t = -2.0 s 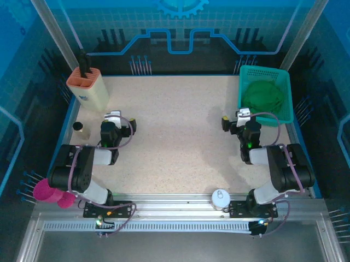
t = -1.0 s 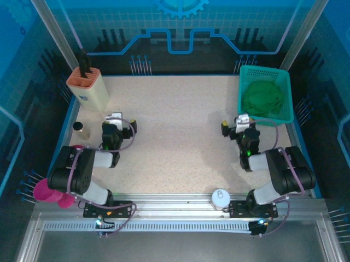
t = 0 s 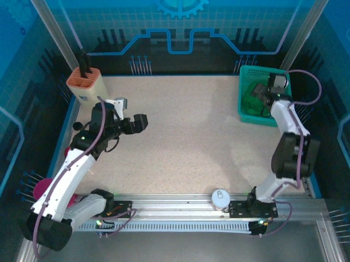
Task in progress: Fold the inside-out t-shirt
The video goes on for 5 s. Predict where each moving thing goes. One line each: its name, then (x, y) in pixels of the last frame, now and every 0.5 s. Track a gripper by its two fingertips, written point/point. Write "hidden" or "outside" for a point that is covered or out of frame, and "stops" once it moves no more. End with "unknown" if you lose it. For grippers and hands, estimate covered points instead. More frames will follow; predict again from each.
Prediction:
green t-shirt: (263, 98) (263, 99) (235, 73) (199, 80) (175, 121) (177, 125) (183, 135) (188, 144) (190, 138) (152, 83) (183, 123)
robot's left gripper: (127, 120)/(145, 119) (138, 135)/(154, 133) (145, 135)/(158, 132) (148, 133)/(160, 131) (159, 148)/(172, 144) (167, 136)/(169, 136) (142, 95)/(147, 94) (172, 149)/(184, 152) (169, 150)/(169, 151) (148, 60)/(148, 60) (156, 106)/(156, 106)
robot's right gripper: (258, 92)/(275, 102) (250, 103)/(259, 109) (247, 76)/(248, 77) (199, 87)/(218, 84) (200, 140)/(211, 138) (196, 135)/(197, 135) (202, 100)/(202, 100) (210, 131)/(211, 131) (216, 109)/(217, 109) (209, 51)/(210, 51) (232, 78)/(233, 78)

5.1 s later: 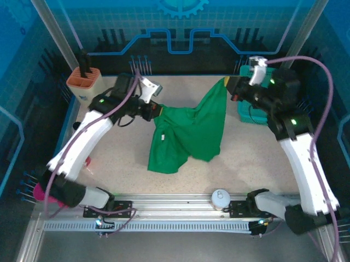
green t-shirt: (189, 131) (189, 135) (189, 135) (189, 135) (192, 130) (195, 124) (186, 117) (181, 107) (184, 104) (184, 109) (184, 110)
robot's left gripper: (161, 110)/(161, 110) (153, 131)/(166, 132) (161, 146)/(168, 145) (160, 146)/(162, 146) (149, 112)/(149, 112) (112, 94)/(113, 95) (133, 70)/(133, 70) (128, 48)/(128, 48) (144, 149)/(153, 154) (136, 148)/(148, 144) (138, 148)/(151, 143)
robot's right gripper: (226, 78)/(226, 78) (213, 97)/(214, 97) (222, 99)/(223, 99) (222, 99)/(223, 99) (239, 87)/(240, 87) (310, 76)/(311, 76) (242, 43)/(243, 43) (258, 27)/(259, 27) (227, 161)/(237, 163) (221, 142)/(230, 143) (222, 148)/(229, 149)

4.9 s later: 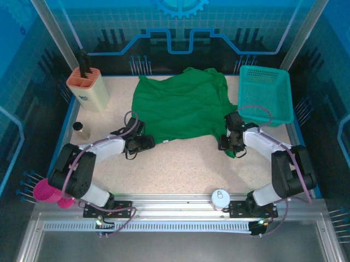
green t-shirt: (184, 109) (183, 111) (182, 114) (182, 115) stops
robot's left gripper: (138, 148)/(151, 144) (140, 147)/(140, 147) (135, 150)/(142, 147) (191, 151)/(199, 153) (206, 158)/(206, 158) (195, 165)/(199, 167) (212, 147)/(216, 151) (208, 148)/(209, 148) (212, 144)/(212, 144) (204, 142)/(206, 142) (183, 139)/(186, 139)
robot's right gripper: (222, 147)/(230, 148) (222, 150)/(222, 150) (202, 177)/(213, 174) (215, 167)/(220, 168) (227, 162)/(227, 162) (231, 163)/(232, 163) (234, 159)/(234, 159) (234, 155)/(234, 155) (230, 141)/(235, 142) (209, 158)/(215, 158) (202, 157)/(208, 159)

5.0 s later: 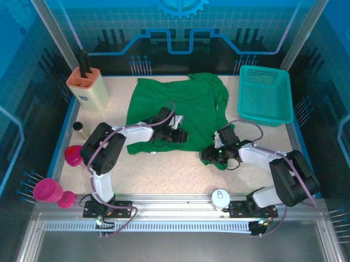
green t-shirt: (180, 117) (180, 117) (180, 117) (180, 117) (180, 117) (180, 117) (180, 117) (180, 117) (180, 119) (180, 126) (180, 127)
robot's left gripper: (183, 139)/(187, 139) (164, 150)/(168, 150) (154, 147)/(159, 147) (153, 150)/(158, 149) (153, 149)/(158, 149) (153, 150)/(158, 149) (157, 149)/(162, 149) (160, 151)/(164, 150) (162, 151)/(166, 150) (149, 151)/(155, 150) (138, 150)/(146, 147)
robot's right gripper: (202, 158)/(208, 159) (204, 152)/(208, 154) (205, 154)/(211, 157) (200, 155)/(206, 157) (194, 151)/(198, 154) (190, 154)/(195, 155) (195, 155)/(201, 155) (198, 153)/(204, 153) (200, 153)/(200, 152) (177, 175)/(183, 173) (204, 154)/(213, 156)

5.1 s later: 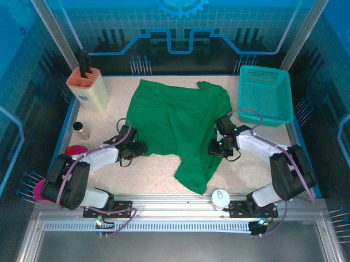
green t-shirt: (180, 127) (183, 126) (178, 129) (176, 130) (174, 130) (172, 130) (173, 130) (173, 130) (179, 131) stops
robot's left gripper: (136, 152)/(144, 149) (137, 149)/(138, 148) (127, 155)/(128, 155) (136, 144)/(144, 141) (143, 150)/(152, 149) (172, 177)/(180, 176) (218, 187)/(225, 189) (157, 141)/(166, 140) (159, 157)/(167, 154) (173, 175)/(183, 176) (173, 115)/(186, 112)
robot's right gripper: (210, 153)/(216, 155) (231, 146)/(231, 146) (227, 140)/(237, 142) (212, 140)/(223, 142) (196, 117)/(204, 124) (177, 92)/(182, 98) (166, 90)/(171, 96) (194, 95)/(201, 102) (196, 93)/(203, 99) (193, 83)/(198, 90) (210, 96)/(220, 101)

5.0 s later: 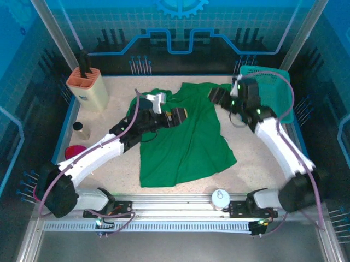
robot's left gripper: (174, 116)/(186, 113) (169, 108)/(180, 102) (183, 158)/(188, 174) (189, 172)/(187, 189) (193, 175)/(191, 186) (197, 169)/(196, 183) (202, 161)/(204, 172) (200, 160)/(204, 174) (196, 160)/(196, 160) (190, 152)/(190, 153) (198, 137)/(198, 137)
robot's right gripper: (210, 95)/(220, 100) (222, 162)/(233, 165) (217, 166)/(223, 171) (219, 169)/(222, 174) (212, 164)/(216, 172) (214, 164)/(214, 165) (213, 159)/(213, 160) (213, 152)/(213, 152) (214, 150)/(214, 151) (200, 143)/(205, 147) (175, 174)/(181, 163)

